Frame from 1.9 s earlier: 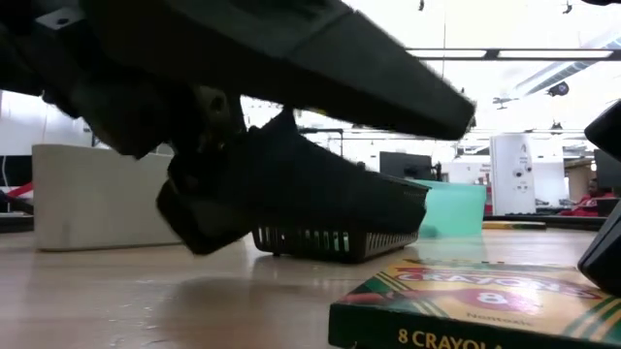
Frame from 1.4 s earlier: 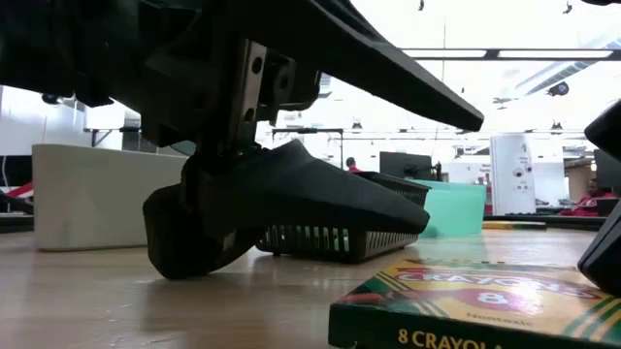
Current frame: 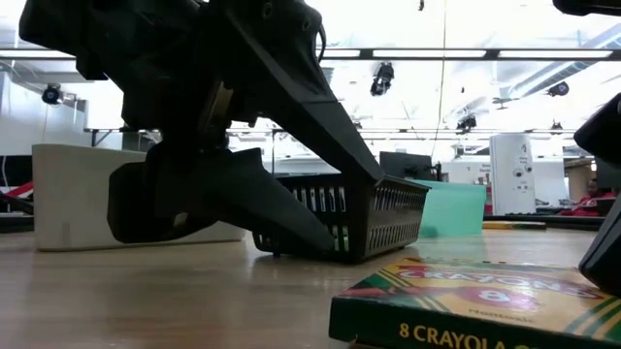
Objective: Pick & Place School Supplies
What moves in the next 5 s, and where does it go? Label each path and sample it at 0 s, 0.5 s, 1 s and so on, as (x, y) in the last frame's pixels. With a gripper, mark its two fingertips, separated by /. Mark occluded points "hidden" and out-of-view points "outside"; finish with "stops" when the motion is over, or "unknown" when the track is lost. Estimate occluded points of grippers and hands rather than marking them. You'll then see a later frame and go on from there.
Crayola 8-crayon box: (489, 303) (498, 302) (619, 238) (613, 250) (601, 256) (581, 262) (575, 262) (548, 235) (528, 222) (521, 213) (478, 194)
left gripper: (378, 180)/(331, 246) (378, 180)/(331, 246) (429, 180)/(373, 258) (448, 162)/(392, 242) (467, 139)/(410, 223) (477, 123)/(421, 209) (481, 119)/(425, 203) (491, 111)/(436, 199) (502, 104)/(445, 194) (530, 67)/(467, 165) (534, 62)/(472, 159)
right gripper: (608, 287)/(589, 271) (615, 289)/(596, 273) outside outside outside outside outside (551, 213)/(540, 206) (536, 206)/(525, 199) (536, 199)/(525, 191) (534, 165)/(518, 153)

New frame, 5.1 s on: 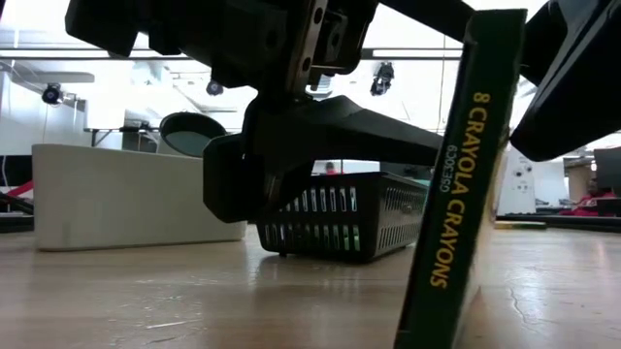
Crayola 8-crayon box: (468, 189) (433, 190) (438, 187) (448, 187) (434, 199) (421, 206) (412, 215) (410, 230) (419, 237) (427, 203) (430, 174)
left gripper: (534, 63)/(472, 159) (517, 85)/(453, 181) (523, 75)/(456, 176) (517, 62)/(451, 170) (481, 67)/(425, 173) (458, 93)/(406, 179) (437, 118)/(390, 184) (417, 148)/(378, 192) (411, 157)/(383, 186) (415, 132)/(394, 157) (419, 110)/(399, 134)
right gripper: (534, 157)/(516, 143) (526, 138)/(509, 123) (523, 135)/(505, 119) (518, 130)/(500, 115) (512, 130)/(495, 115) (512, 129)/(495, 114) (512, 128)/(495, 113) (512, 128)/(495, 113) (512, 128)/(495, 113) (546, 98)/(527, 84) (571, 76)/(551, 62)

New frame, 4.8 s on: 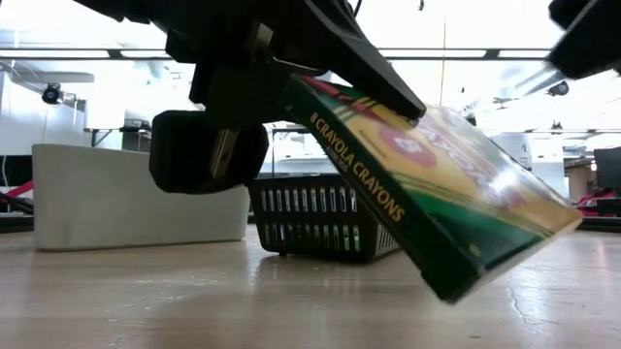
Crayola 8-crayon box: (431, 177) (428, 170) (427, 70) (317, 53) (223, 43) (191, 65) (202, 76) (242, 81) (282, 85) (326, 111) (358, 140)
left gripper: (419, 112)/(400, 137) (418, 106)/(399, 130) (417, 34)/(404, 56) (311, 25)/(300, 41) (219, 23)/(211, 32) (186, 44)/(181, 49) (196, 56)/(193, 60) (234, 61)/(231, 65) (273, 67)/(270, 71) (317, 96)/(314, 100) (351, 127)/(347, 131)

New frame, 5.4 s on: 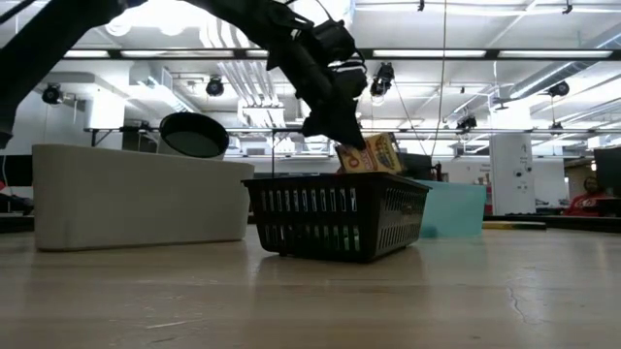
Crayola 8-crayon box: (370, 159) (369, 178) (369, 190) hidden hidden hidden hidden hidden hidden hidden hidden
left gripper: (363, 147)/(359, 149) (360, 167)/(356, 169) (359, 180)/(352, 181) (362, 174)/(352, 176) (382, 119)/(374, 125) outside outside (322, 6)/(316, 13) (315, 6)/(309, 13) (311, 9)/(307, 15) (310, 10)/(307, 15)
right gripper: outside outside outside outside outside outside outside (501, 54)/(495, 50) (505, 88)/(500, 86) (495, 135)/(491, 133) (501, 183)/(497, 181)

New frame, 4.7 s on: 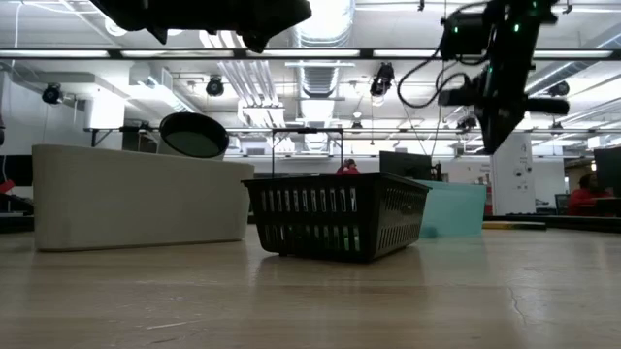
yellow crayon box with green hang tab: (512, 225) (512, 225) (512, 225) (522, 226) (533, 228) (543, 229) (554, 231) (561, 233) (562, 233) (565, 234) (566, 236)
right gripper: (490, 154)/(486, 152) (507, 203)/(504, 201) (511, 207)/(507, 206) (521, 214)/(517, 213) (530, 222)/(526, 221) (550, 224)/(545, 223) (574, 224)/(567, 223) (583, 223)/(576, 222) (577, 225)/(570, 224) (584, 231)/(577, 230) (583, 229)/(575, 227)

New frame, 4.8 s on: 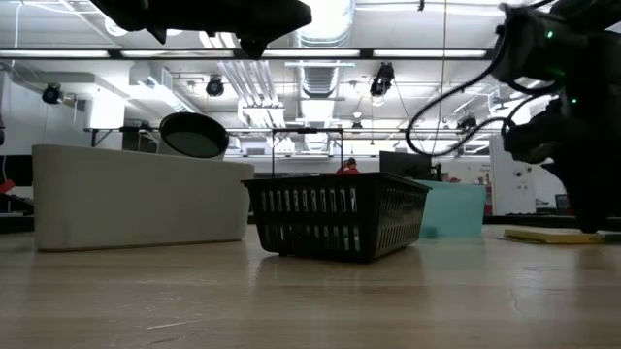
yellow crayon box with green hang tab: (570, 237) (561, 236) (553, 236) (553, 237) (594, 242) (601, 244) (574, 249) (554, 263) (552, 275) (549, 280) (546, 284)
left gripper: (311, 16)/(308, 21) (311, 18)/(308, 23) (311, 19)/(308, 24) (311, 19)/(308, 24) (311, 20)/(308, 25) (311, 20)/(308, 25) (311, 20)/(308, 25) (310, 30)/(306, 38) (293, 35)/(285, 50) (255, 24)/(236, 50) (217, 14)/(186, 50)
right gripper: (592, 232)/(584, 231) (569, 224)/(561, 222) (552, 220)/(544, 218) (558, 231)/(550, 230) (602, 236)/(593, 234) (610, 236)/(601, 234) (584, 239)/(574, 237) (569, 249)/(555, 245) (571, 258)/(554, 253) (567, 260)/(550, 255) (564, 262)/(545, 257)

